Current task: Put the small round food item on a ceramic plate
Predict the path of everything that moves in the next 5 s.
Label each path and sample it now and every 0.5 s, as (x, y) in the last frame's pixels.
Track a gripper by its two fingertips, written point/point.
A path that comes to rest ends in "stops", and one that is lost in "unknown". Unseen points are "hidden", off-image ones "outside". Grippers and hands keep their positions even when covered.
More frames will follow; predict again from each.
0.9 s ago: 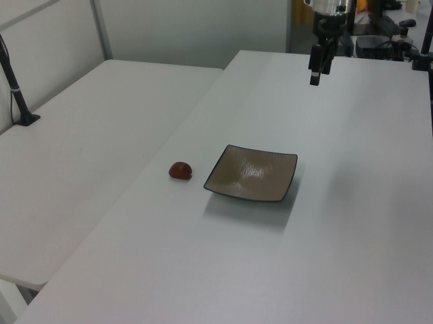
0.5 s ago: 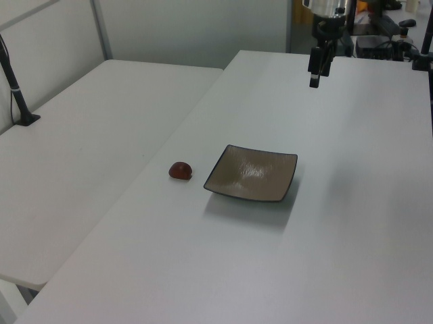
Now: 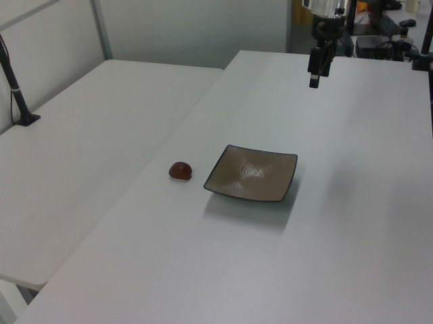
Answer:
small round dark red food item: (181, 171) (181, 171) (181, 171) (181, 171) (181, 171) (181, 171) (181, 171) (181, 169) (177, 162) (186, 146) (214, 143)
gripper: (324, 77)/(314, 88) (288, 86)/(276, 95) (248, 98)/(233, 104) (212, 114)/(194, 120) (199, 137)/(181, 147) (195, 152)/(178, 163) (191, 155)/(175, 168) (189, 165)/(178, 174) (179, 163)/(176, 165) (187, 144)/(185, 146) (212, 137)/(210, 139)

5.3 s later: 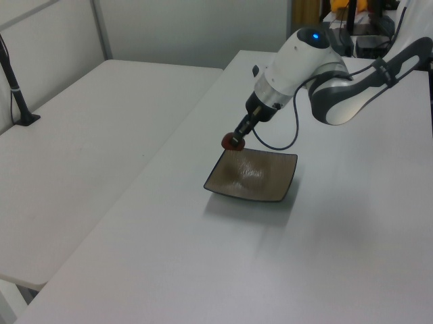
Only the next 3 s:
small round dark red food item: (233, 142) (247, 158) (254, 177) stops
gripper: (234, 141)/(231, 143) (249, 157)/(246, 160) (258, 153)/(247, 169) (275, 151)/(262, 170) (318, 110)/(316, 129) (338, 83)/(331, 98) (335, 74)/(326, 86)

